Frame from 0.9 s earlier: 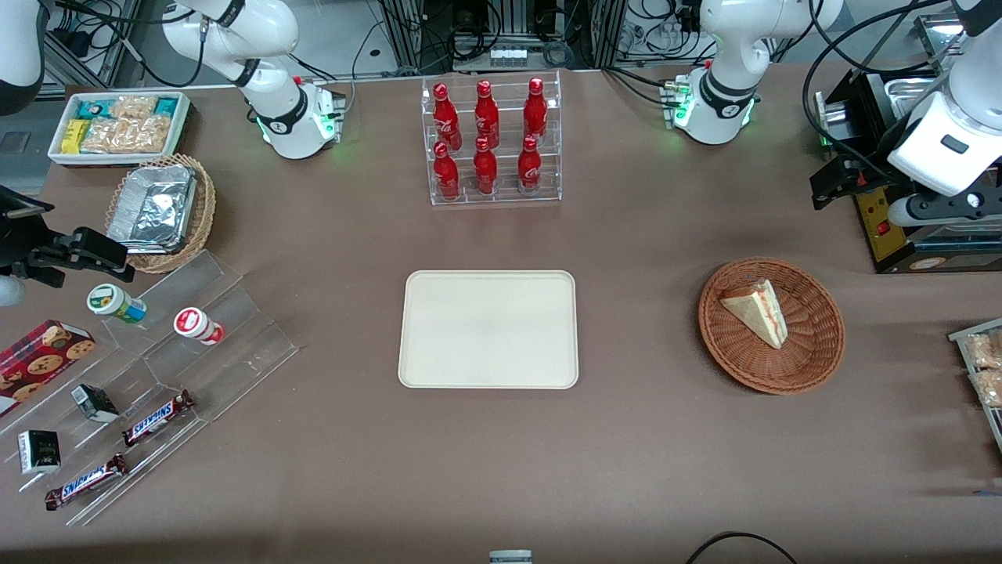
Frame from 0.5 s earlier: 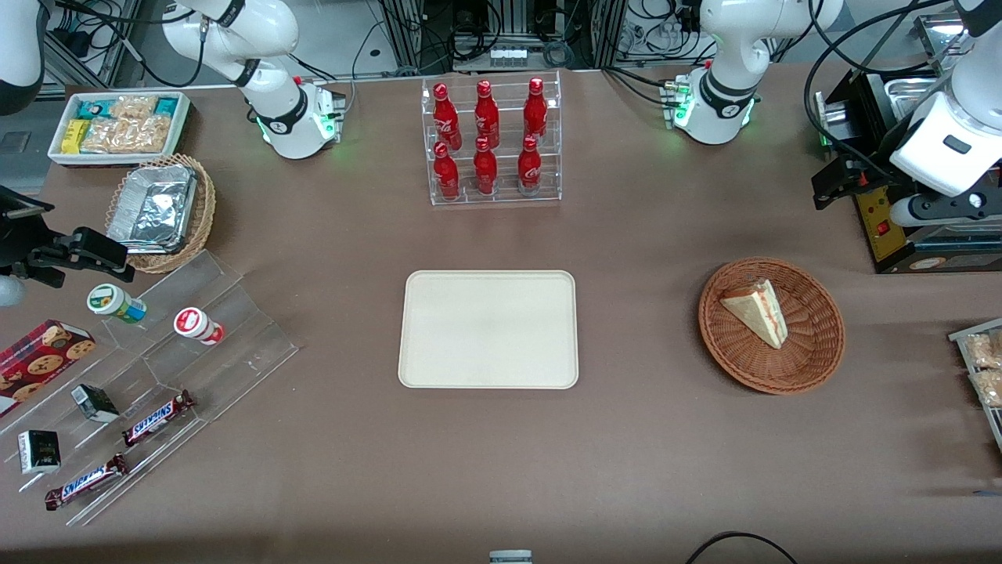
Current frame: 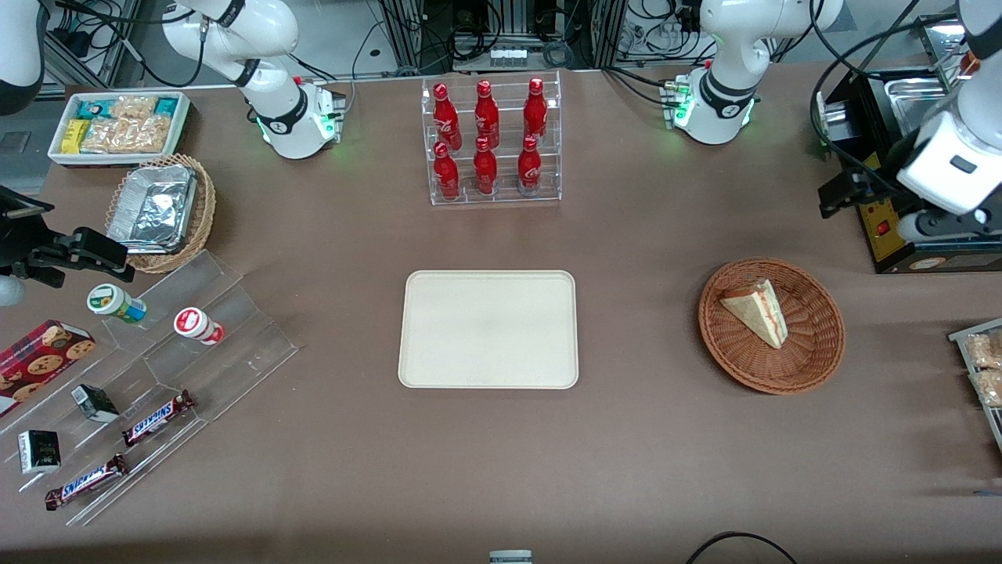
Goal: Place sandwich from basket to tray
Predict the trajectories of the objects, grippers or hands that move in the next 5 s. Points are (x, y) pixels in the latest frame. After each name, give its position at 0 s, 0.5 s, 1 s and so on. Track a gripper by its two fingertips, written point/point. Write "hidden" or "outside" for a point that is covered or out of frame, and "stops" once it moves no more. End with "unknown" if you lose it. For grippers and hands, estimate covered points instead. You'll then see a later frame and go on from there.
triangular sandwich: (758, 312) (758, 312) (758, 312) (758, 312) (758, 312) (758, 312) (755, 314) (739, 318) (722, 323) hidden hidden
gripper: (826, 213)/(891, 206) (859, 254)/(917, 239) (813, 288)/(858, 266) (787, 311)/(820, 285) (767, 325)/(797, 299) (748, 328)/(776, 303) (749, 322)/(763, 309) (744, 330)/(759, 319) (682, 336)/(702, 327) (593, 324)/(615, 321) (544, 320)/(564, 319)

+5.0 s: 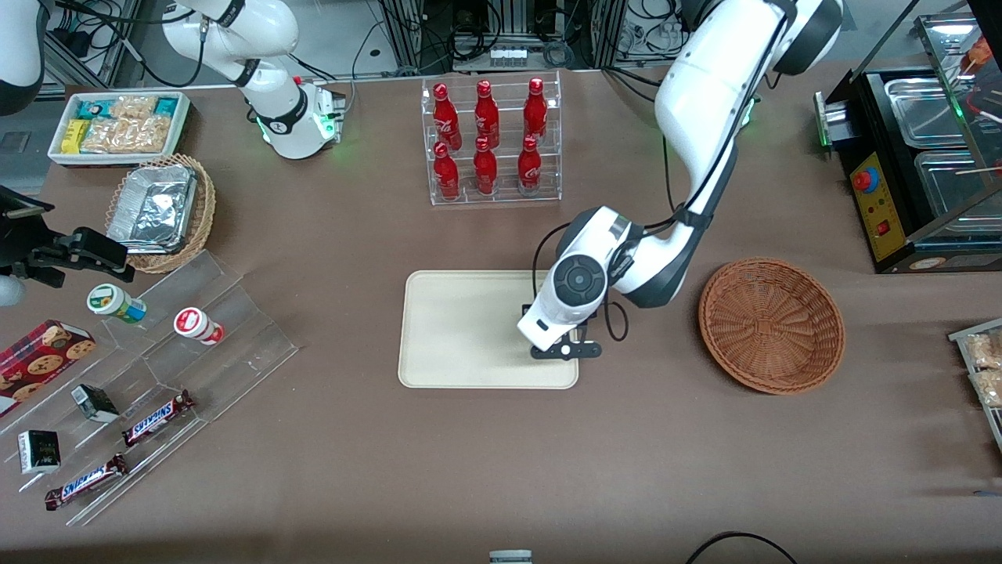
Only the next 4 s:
gripper: (544, 320)/(564, 319) (522, 324)/(542, 324) (524, 327)/(546, 327) (522, 336)/(565, 336) (607, 331)/(656, 319) (695, 316)/(749, 302) (792, 278)/(846, 264) (799, 245)/(861, 239) (794, 225)/(857, 221)

